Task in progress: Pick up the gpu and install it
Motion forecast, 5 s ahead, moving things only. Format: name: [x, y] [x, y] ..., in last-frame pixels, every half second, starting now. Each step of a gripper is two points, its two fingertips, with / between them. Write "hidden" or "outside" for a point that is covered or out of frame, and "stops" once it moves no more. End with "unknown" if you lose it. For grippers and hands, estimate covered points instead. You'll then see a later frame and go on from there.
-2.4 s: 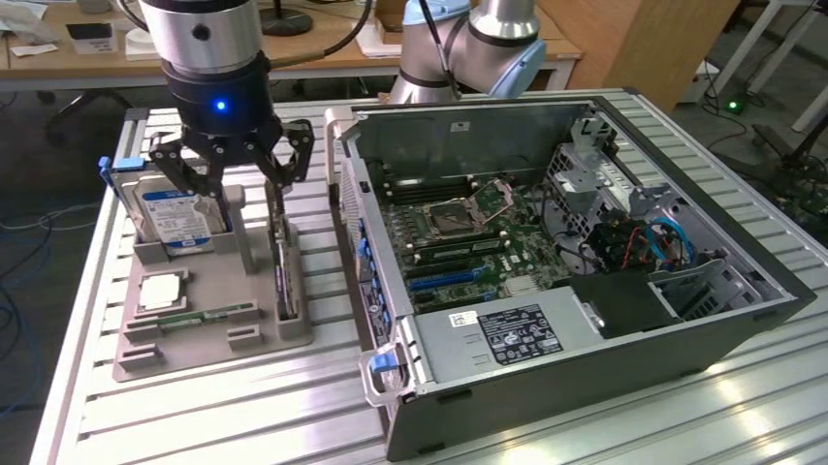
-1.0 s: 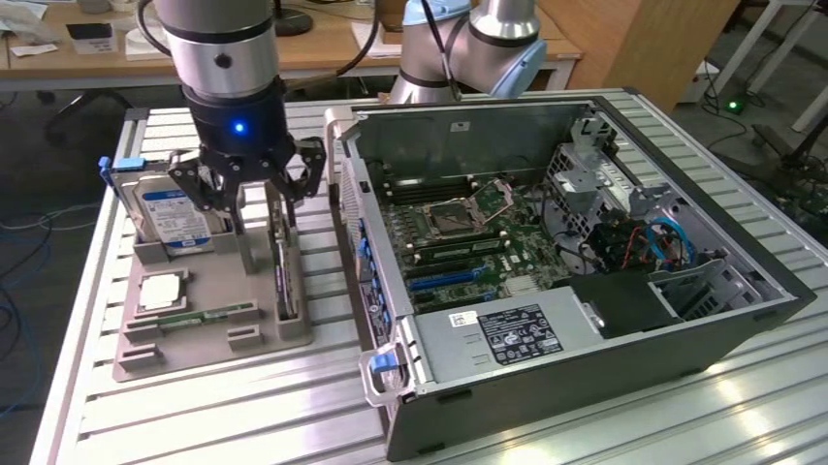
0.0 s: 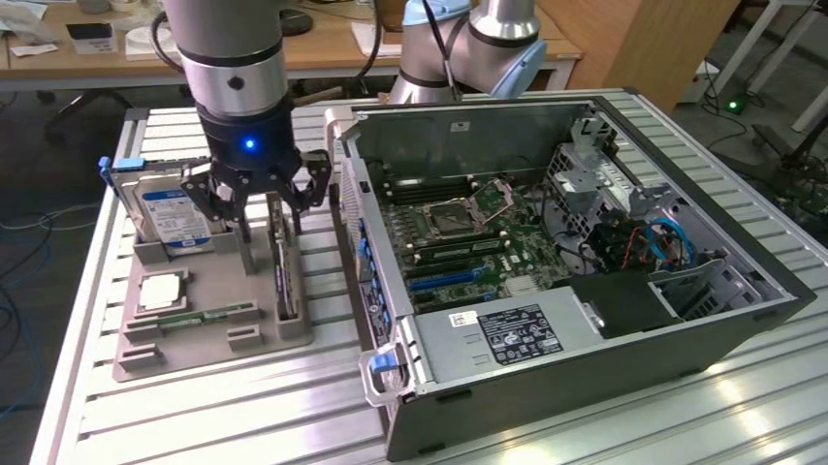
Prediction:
gripper: [296, 231]/[250, 238] [297, 237]/[251, 242] [297, 243]/[253, 248] [298, 247]/[254, 252] [298, 251]/[255, 256] [299, 255]/[256, 259] [300, 259]/[257, 264] [300, 263]/[258, 268] stops

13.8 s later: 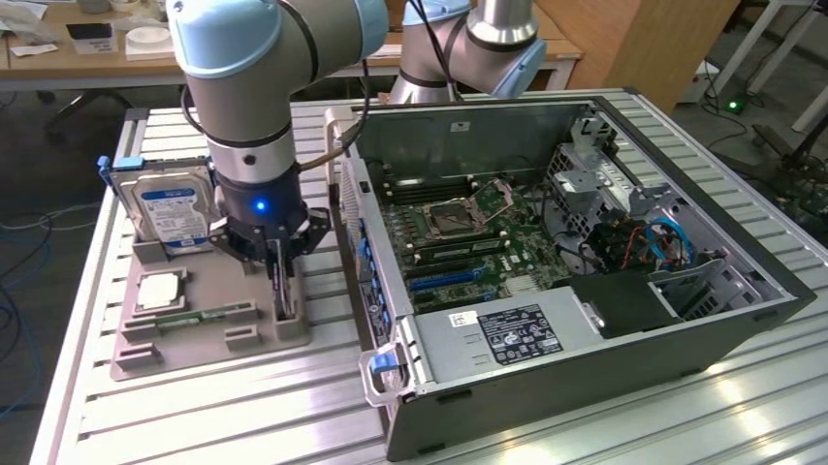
graphics card: [279, 262] [278, 255] [276, 248] [274, 241] [272, 234] [272, 231] [272, 229] [272, 224] [271, 220] stops
gripper: [289, 271]/[274, 273] [288, 264]/[272, 266] [286, 257]/[271, 258] [285, 249]/[269, 251] [284, 242]/[268, 244] [283, 238]/[267, 240] [283, 243]/[267, 245] [282, 238]/[266, 241] [281, 230]/[264, 233] stops

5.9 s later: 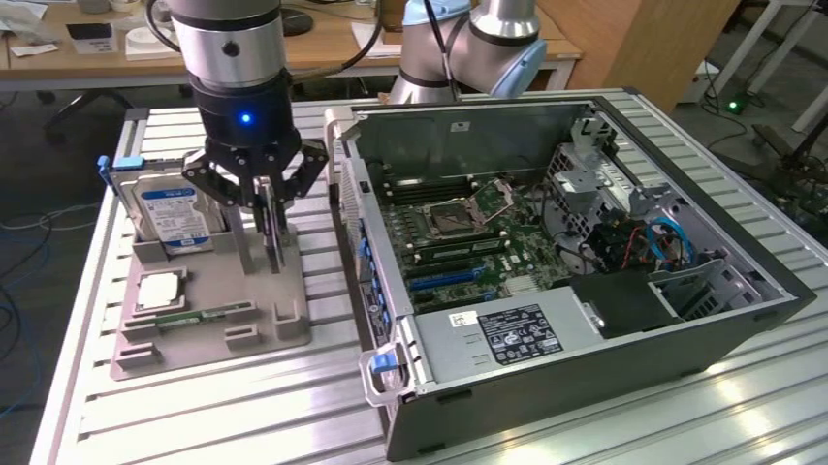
graphics card: [269, 209] [268, 206] [268, 202] [268, 199] [267, 197] [266, 192] [265, 188] [265, 184] [264, 181] [262, 175] [261, 170]
gripper: [280, 224]/[263, 226] [279, 220]/[262, 222] [279, 216]/[261, 218] [278, 213]/[261, 215] [278, 210]/[260, 212] [277, 206]/[259, 209] [276, 201]/[258, 204] [276, 197]/[257, 200] [275, 194]/[257, 196] [274, 188]/[255, 190] [273, 181]/[254, 183]

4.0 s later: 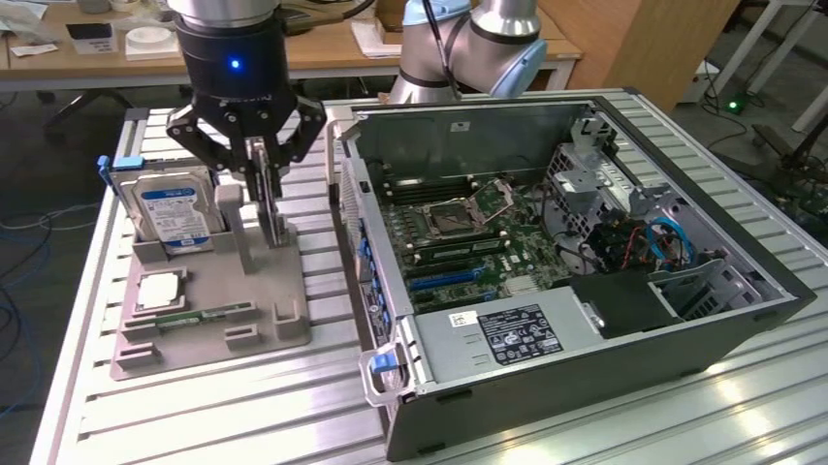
graphics card: [264, 181] [262, 175] [261, 170] [260, 165] [259, 161] [257, 160] [257, 155] [255, 149] [254, 143] stops
gripper: [275, 194]/[257, 196] [274, 188]/[255, 190] [273, 181]/[254, 183] [271, 173]/[252, 175] [271, 172]/[252, 174] [271, 170]/[252, 172] [270, 166]/[251, 168] [269, 160]/[249, 162] [268, 153]/[248, 154] stops

